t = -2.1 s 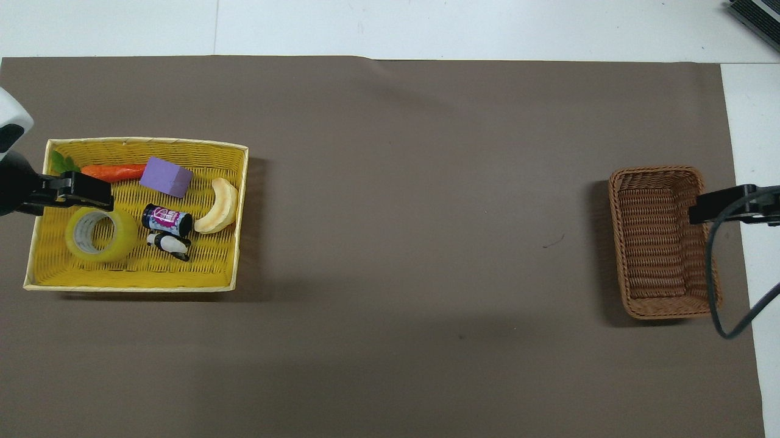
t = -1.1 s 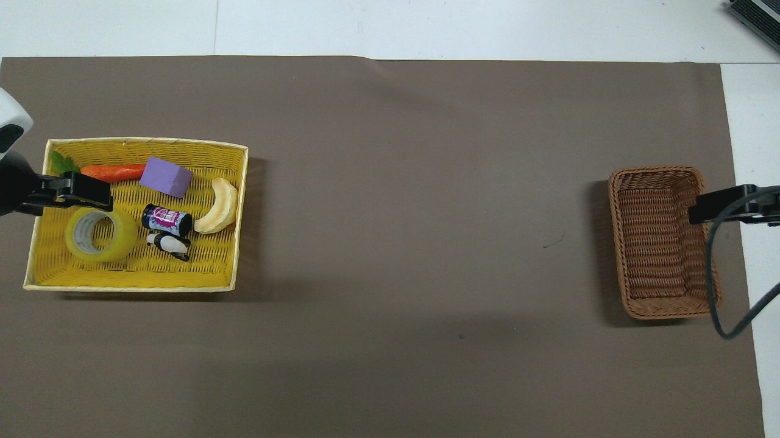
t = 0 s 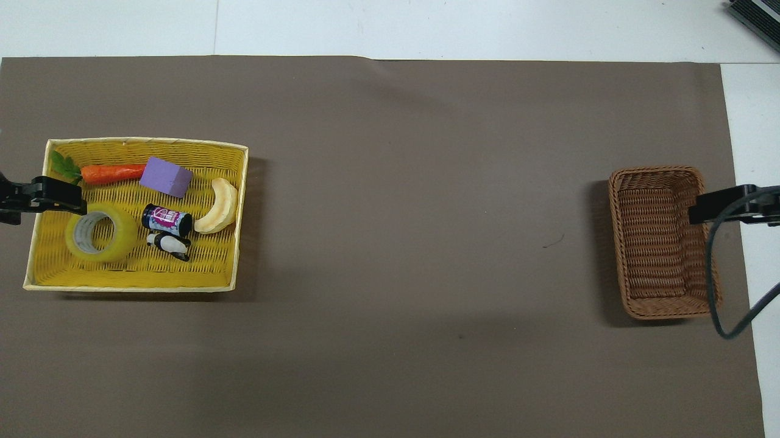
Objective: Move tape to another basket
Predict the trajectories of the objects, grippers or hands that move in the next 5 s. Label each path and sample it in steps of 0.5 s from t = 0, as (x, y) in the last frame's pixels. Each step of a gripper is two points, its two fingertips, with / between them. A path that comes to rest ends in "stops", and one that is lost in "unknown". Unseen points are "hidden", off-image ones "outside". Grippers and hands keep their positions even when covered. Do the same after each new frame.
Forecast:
yellow tape roll: (101, 234) (101, 234) (101, 234) (101, 234) (106, 238) (107, 238) (101, 229) (123, 214) (204, 207) (284, 216) (367, 228)
robot's left gripper: (67, 208)/(6, 220) (70, 222)/(17, 236) (84, 230)/(39, 247) (102, 238)/(61, 253) (97, 249)/(85, 254) (93, 246)/(83, 250) (82, 230)/(71, 234) (118, 212)/(106, 213) (213, 212)/(200, 214) (297, 226)/(285, 228) (370, 239)/(358, 241)
robot's right gripper: (769, 217)/(695, 215) (769, 217)/(696, 215) (769, 217)/(696, 215) (769, 217)/(696, 215) (769, 217)/(696, 215) (769, 217)/(696, 215) (769, 217)/(696, 215) (749, 211)/(678, 214) (620, 213)/(564, 214) (537, 205)/(489, 198) (457, 208)/(414, 197)

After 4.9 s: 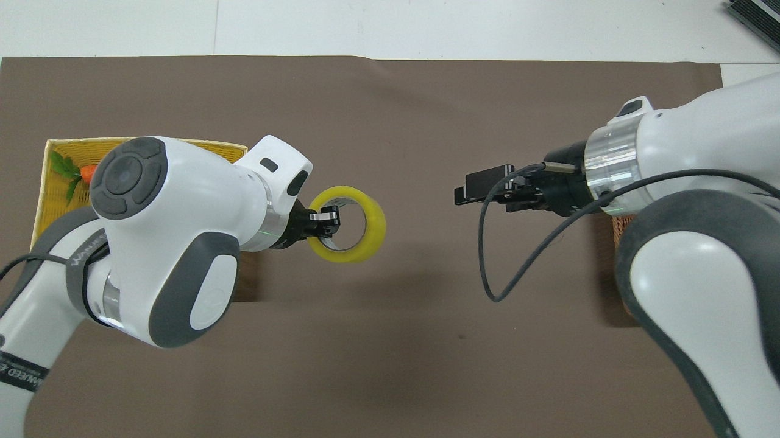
yellow tape roll: (346, 225) (417, 233) (424, 225) (429, 227) (432, 233) (451, 237) (499, 238) (636, 238) (664, 237) (672, 240) (673, 246)
robot's left gripper: (353, 234)/(341, 237) (400, 236)/(388, 239) (409, 229)/(397, 232) (413, 231)/(401, 234) (430, 229)/(390, 238) (393, 230)/(343, 245) (287, 211)/(238, 231) (230, 190)/(177, 205) (144, 193)/(85, 197) (113, 204)/(46, 206) (110, 205)/(43, 207)
robot's right gripper: (472, 205)/(428, 196) (460, 221)/(418, 213) (474, 228)/(441, 229) (468, 230)/(445, 230) (469, 235)/(445, 236) (492, 236)/(469, 237) (619, 231)/(603, 232) (692, 244)/(680, 248) (705, 236)/(692, 238) (703, 246)/(691, 248) (705, 248)/(688, 252)

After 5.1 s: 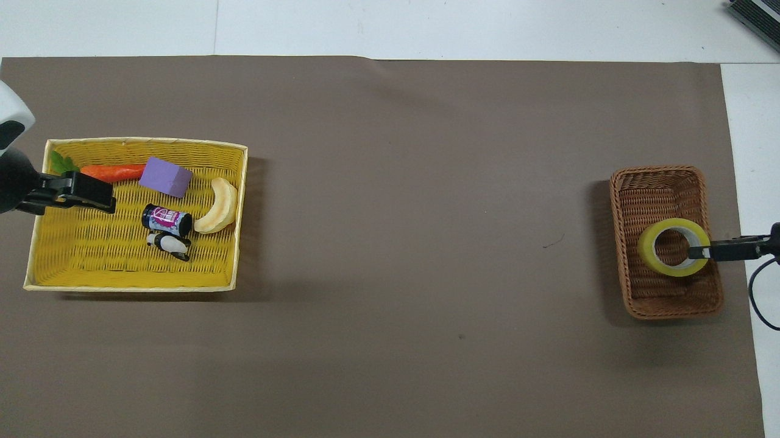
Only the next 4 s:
robot's left gripper: (109, 205)/(43, 207) (108, 205)/(42, 207) (85, 203)/(16, 208) (65, 210)/outside stops
robot's right gripper: (710, 247)/(691, 252) (739, 210)/(715, 219) (742, 185)/(698, 190) (719, 192)/(663, 190) (775, 200)/(703, 197) outside/(720, 211) outside/(729, 215) outside/(725, 217) outside/(720, 216)

